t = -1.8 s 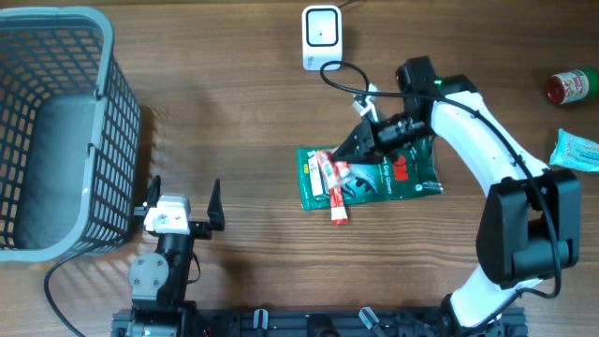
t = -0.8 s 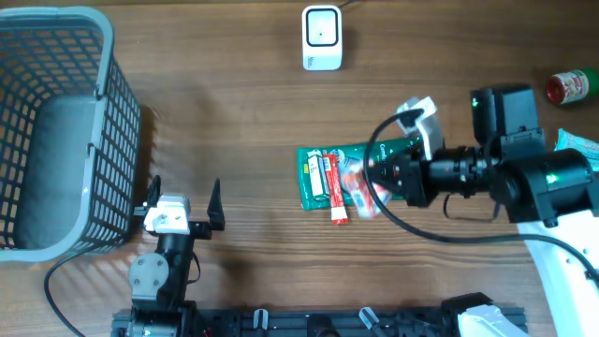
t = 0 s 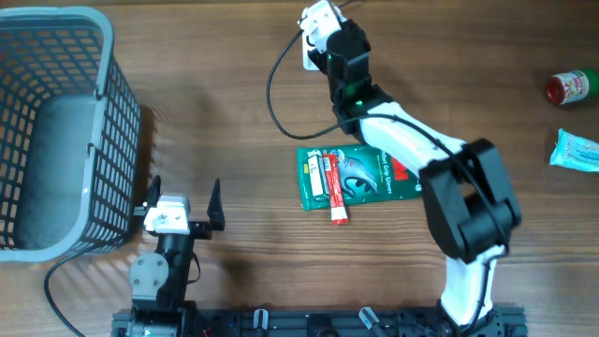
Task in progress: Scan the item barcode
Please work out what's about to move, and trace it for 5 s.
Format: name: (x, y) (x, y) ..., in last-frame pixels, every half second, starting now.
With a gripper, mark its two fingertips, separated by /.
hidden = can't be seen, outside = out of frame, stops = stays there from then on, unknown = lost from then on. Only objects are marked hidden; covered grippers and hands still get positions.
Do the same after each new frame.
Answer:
green and white gum pack: (316, 174) (316, 174) (316, 174) (316, 174) (316, 174) (316, 174) (316, 174) (322, 176) (326, 175) (325, 167) (325, 160)
long red stick sachet: (335, 189) (335, 189) (335, 189) (335, 189) (335, 189) (335, 189) (335, 189) (341, 189) (347, 190) (348, 192) (350, 194)
robot's right gripper: (332, 17)/(333, 16) (325, 17)/(326, 16) (394, 45)/(395, 44) (544, 113)/(546, 114) (528, 87)/(561, 120) (378, 112)/(423, 126) (296, 172)/(334, 160) (311, 164)/(333, 154) (319, 172)/(322, 171) (335, 148)/(344, 151) (331, 134)/(364, 156)

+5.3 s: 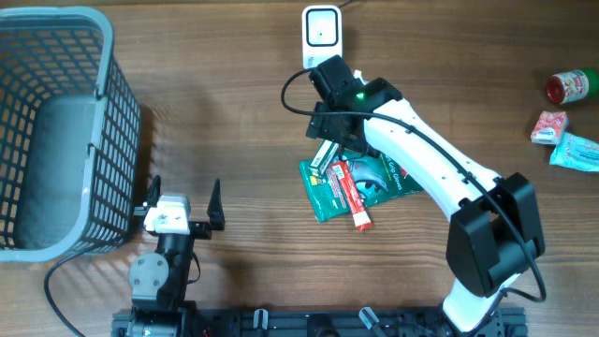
robot's right gripper: (321, 129)/(364, 142) (315, 123)/(345, 141) (315, 142)/(338, 157) (316, 137)/(336, 151) (325, 137)/(344, 149) (330, 135)/(339, 140) (346, 144)/(346, 144) (340, 142)/(340, 142) (333, 140)/(334, 141) (343, 144)/(343, 144) (333, 140)/(334, 141)

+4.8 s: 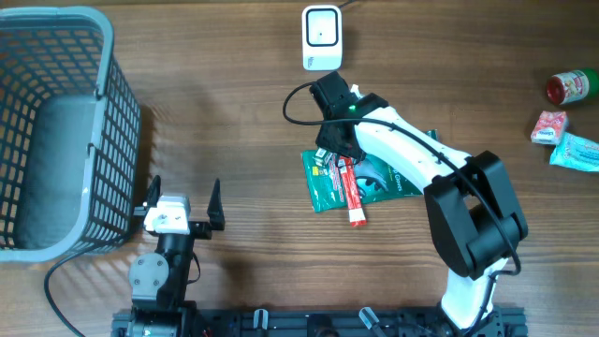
green and white gum pack: (328, 148) (316, 142) (316, 142) (316, 142) (317, 142) (321, 146) (327, 167) (333, 188) (337, 160) (341, 99) hidden
robot's right gripper: (339, 144)/(340, 144) (316, 139)/(319, 140) (302, 127)/(339, 133) (310, 124)/(332, 134) (318, 131)/(329, 137) (325, 129)/(330, 130) (322, 167)/(327, 166) (319, 183)/(324, 181) (317, 183)/(322, 180) (333, 104)/(339, 102) (330, 12)/(336, 9)

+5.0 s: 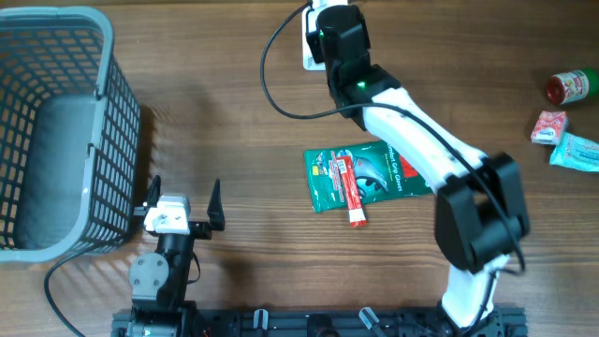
small red and white packet: (549, 127) (549, 127) (549, 127) (549, 127) (549, 127) (558, 134) (569, 141) stops
light teal packet: (577, 152) (577, 152) (577, 152) (577, 152) (577, 152) (583, 159) (590, 168) stops
robot's right gripper: (330, 12)/(336, 9) outside (317, 7)/(321, 3) (317, 11)/(321, 7) (387, 52)/(391, 49) (504, 89)/(510, 89) (551, 108)/(584, 123) outside/(524, 20) (386, 106)/(432, 117) (340, 180)/(371, 186) (330, 192)/(349, 198)

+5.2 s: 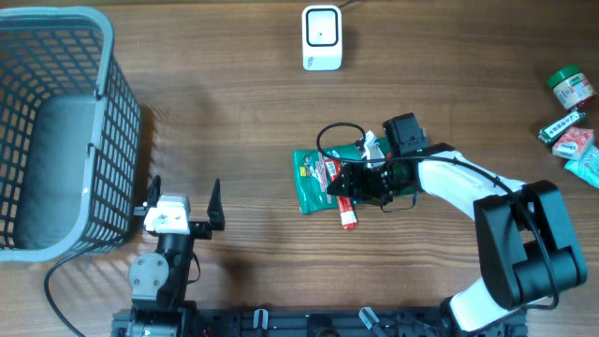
long red stick sachet: (341, 194) (342, 200) (355, 194) (361, 189) (358, 190) (354, 191) (349, 192) (342, 194) (339, 193) (350, 187) (360, 180)
green 3M gloves package: (364, 172) (362, 179) (360, 183) (359, 185) (359, 185) (359, 185) (350, 187) (339, 188) (329, 189) stops
robot's right gripper: (330, 193)/(349, 199) (347, 206)/(347, 206) (353, 196)/(353, 196) (372, 194)/(372, 194) (357, 185)/(357, 185) (349, 191)/(373, 192) (344, 197)/(368, 196) (349, 192)/(349, 192) (339, 198)/(340, 198) (352, 189)/(353, 189) (359, 201)/(360, 201)

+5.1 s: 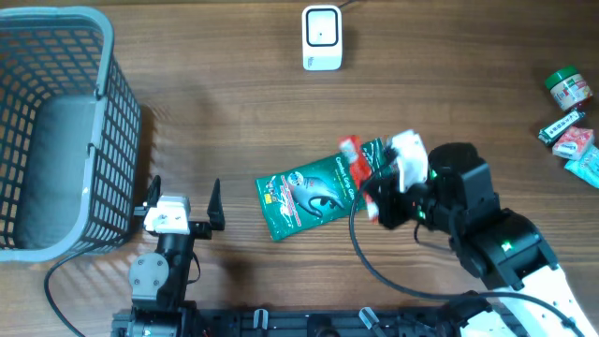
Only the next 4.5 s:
long red stick sachet: (362, 179) (366, 76) (360, 26) (350, 29) (342, 36) (346, 31) (358, 34) hidden (540, 116) (540, 116)
robot's right gripper: (364, 180)/(365, 180) (372, 57)/(373, 57) (355, 12)/(355, 12) (345, 37)/(345, 37) (347, 40)/(347, 39) (351, 28)/(352, 28) (360, 37)/(360, 37) (468, 52)/(469, 51) (531, 112)/(555, 116) (478, 59)/(527, 75)

